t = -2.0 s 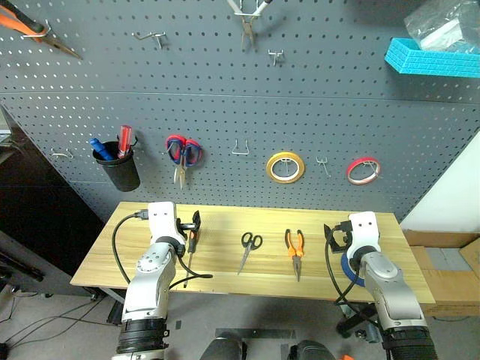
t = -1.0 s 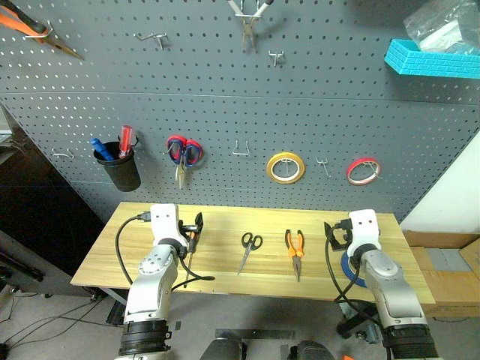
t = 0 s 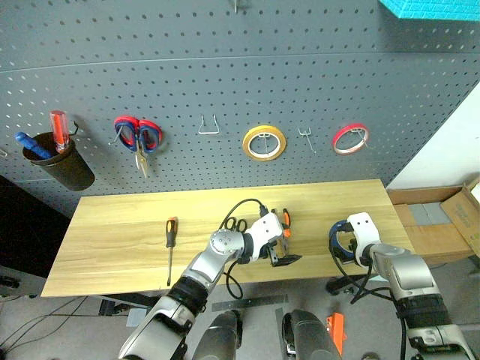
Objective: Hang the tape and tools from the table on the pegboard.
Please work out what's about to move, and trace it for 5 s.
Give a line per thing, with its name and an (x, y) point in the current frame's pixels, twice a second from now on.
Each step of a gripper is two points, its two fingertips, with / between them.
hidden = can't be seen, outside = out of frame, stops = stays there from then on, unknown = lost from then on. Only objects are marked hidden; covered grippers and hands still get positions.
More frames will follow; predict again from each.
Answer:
blue tape roll: (349, 240) (347, 237) (349, 231) (352, 211) (333, 190) (315, 169) (303, 164) (299, 160) (302, 151) (311, 141) (312, 137)
orange and black pliers: (282, 231) (281, 227) (281, 227) (281, 228) (282, 234) (282, 239) (281, 241) (281, 239) (281, 232) (283, 226) (283, 223)
black and orange screwdriver: (170, 245) (167, 241) (167, 241) (167, 242) (171, 246) (176, 251) (177, 253) (176, 250) (173, 243) (171, 237) (169, 234)
left gripper: (284, 225)/(302, 256) (293, 224)/(305, 254) (291, 219)/(304, 248) (280, 199)/(297, 227) (268, 182)/(288, 205) (256, 165)/(279, 183) (254, 159)/(277, 176) (248, 187)/(271, 205) (226, 229)/(249, 246) (208, 236)/(233, 251) (208, 236)/(233, 251)
right gripper: (333, 234)/(360, 229) (331, 238)/(347, 234) (334, 236)/(341, 234) (339, 226)/(345, 223) (325, 207)/(332, 203) (311, 188)/(319, 183) (299, 189)/(311, 175) (289, 213)/(310, 189) (281, 227)/(306, 214) (269, 219)/(295, 215) (269, 219)/(288, 216)

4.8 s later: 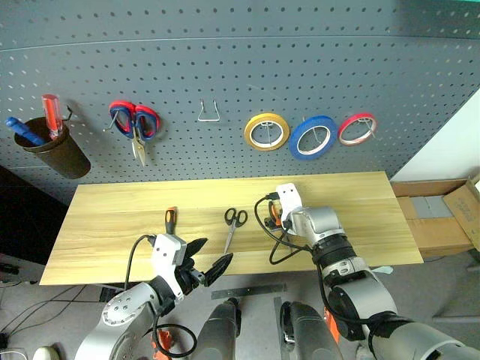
blue tape roll: (313, 137) (311, 136) (311, 136) (310, 142) (309, 148) (313, 146) (318, 137) (324, 133) (326, 130) stops
orange and black pliers: (282, 223) (283, 223) (298, 217) (259, 156) (221, 96) (211, 67) (219, 59) (223, 44) (228, 35) (233, 78) (227, 85)
small black scissors: (233, 226) (233, 225) (235, 224) (235, 227) (235, 230) (235, 227) (236, 221) (239, 216) stops
black and orange screwdriver: (169, 235) (169, 234) (170, 232) (172, 233) (174, 234) (174, 231) (173, 225) (175, 219) (177, 215) stops
left gripper: (208, 238)/(233, 254) (208, 232)/(233, 246) (205, 216)/(231, 229) (182, 184)/(210, 194) (159, 153)/(189, 158) (154, 136)/(185, 141) (160, 132)/(192, 139) (160, 138)/(191, 145) stops
right gripper: (266, 221)/(289, 217) (274, 216)/(286, 214) (284, 211)/(299, 206) (244, 151)/(264, 144) (204, 92)/(229, 81) (193, 63)/(219, 53) (200, 55)/(226, 47) (203, 38)/(229, 31) (208, 27)/(235, 22) (216, 73)/(248, 61) (212, 91)/(251, 74)

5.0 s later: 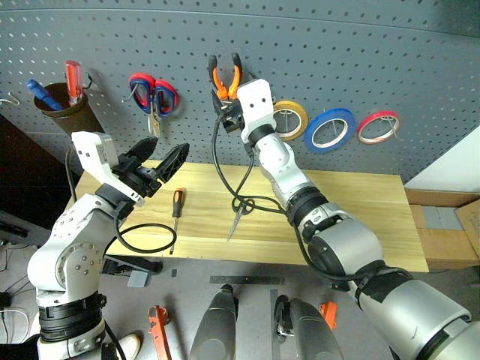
blue tape roll: (330, 130) (318, 128) (306, 125) (296, 122) (297, 122) (301, 123) (308, 124) (312, 126) (308, 126) stops
orange and black pliers: (227, 85) (213, 85) (199, 85) (187, 85) (189, 85) (193, 84) (202, 83) (206, 84) (207, 84) (206, 86) (204, 87)
small black scissors: (241, 213) (234, 214) (228, 216) (222, 216) (218, 217) (190, 185) (141, 132) (113, 116) (117, 124) (115, 115) (118, 113)
black and orange screwdriver: (177, 215) (170, 219) (162, 223) (156, 226) (157, 226) (158, 224) (163, 222) stops
left gripper: (157, 137)/(189, 144) (174, 168)/(205, 172) (191, 198)/(222, 200) (207, 222)/(228, 222) (212, 224)/(218, 224) (185, 198)/(191, 198) (141, 152)/(148, 152) (117, 137)/(125, 136) (121, 145)/(128, 143) (121, 150)/(148, 147) (122, 188)/(155, 183)
right gripper: (212, 91)/(251, 74) (233, 147)/(261, 123) (254, 203)/(271, 172) (269, 246)/(278, 210) (268, 244)/(278, 208) (262, 185)/(280, 155) (252, 142)/(275, 116) (247, 132)/(273, 107) (247, 133)/(273, 107) (246, 134)/(274, 109) (229, 172)/(254, 142)

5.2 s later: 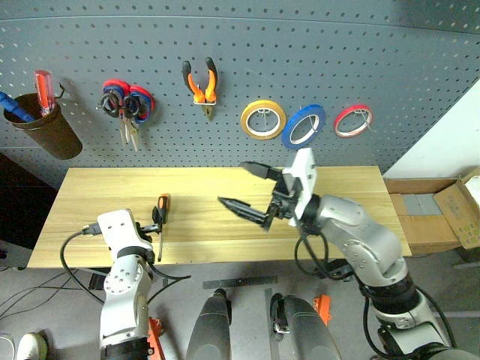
blue tape roll: (303, 127) (305, 125) (305, 122) (306, 122) (306, 123) (311, 126) (316, 128) stops
orange and black pliers: (203, 87) (203, 85) (196, 83) (196, 83) (197, 83) (206, 84) (215, 85) stops
small black scissors: (121, 114) (121, 111) (115, 111) (115, 111) (116, 112) (123, 110) (131, 108) stops
black and orange screwdriver: (162, 222) (162, 222) (158, 222) (156, 214) (134, 171) (75, 95) (17, 19) (8, 43) (6, 70) (19, 99) (41, 92)
left gripper: (122, 211)/(155, 206) (149, 208)/(169, 204) (154, 211)/(165, 209) (151, 204)/(159, 202) (126, 162)/(136, 160) (65, 82)/(75, 80) (4, 2)/(13, 0) (0, 25)/(5, 22) (0, 53)/(2, 49) (9, 90)/(19, 87) (17, 101)/(47, 91)
right gripper: (218, 198)/(241, 164) (202, 223)/(218, 185) (202, 226)/(218, 187) (202, 212)/(219, 175) (197, 166)/(220, 133) (186, 132)/(212, 103) (175, 97)/(204, 74) (177, 102)/(207, 80) (180, 109)/(209, 87) (185, 112)/(215, 90) (183, 119)/(212, 95)

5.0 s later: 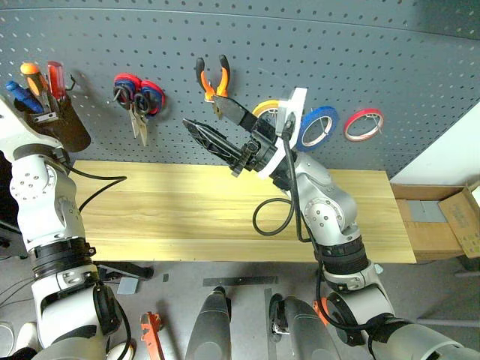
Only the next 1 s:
blue tape roll: (317, 128) (317, 129) (308, 133)
orange and black pliers: (215, 85) (217, 86) (215, 95)
small black scissors: (133, 109) (137, 108) (138, 117)
black and orange screwdriver: (41, 92) (62, 92) (67, 101)
left gripper: (17, 101)/(47, 91) (36, 135)/(81, 120) (161, 190)/(202, 189)
right gripper: (183, 119)/(212, 95) (214, 144)/(239, 113) (299, 184)/(334, 177)

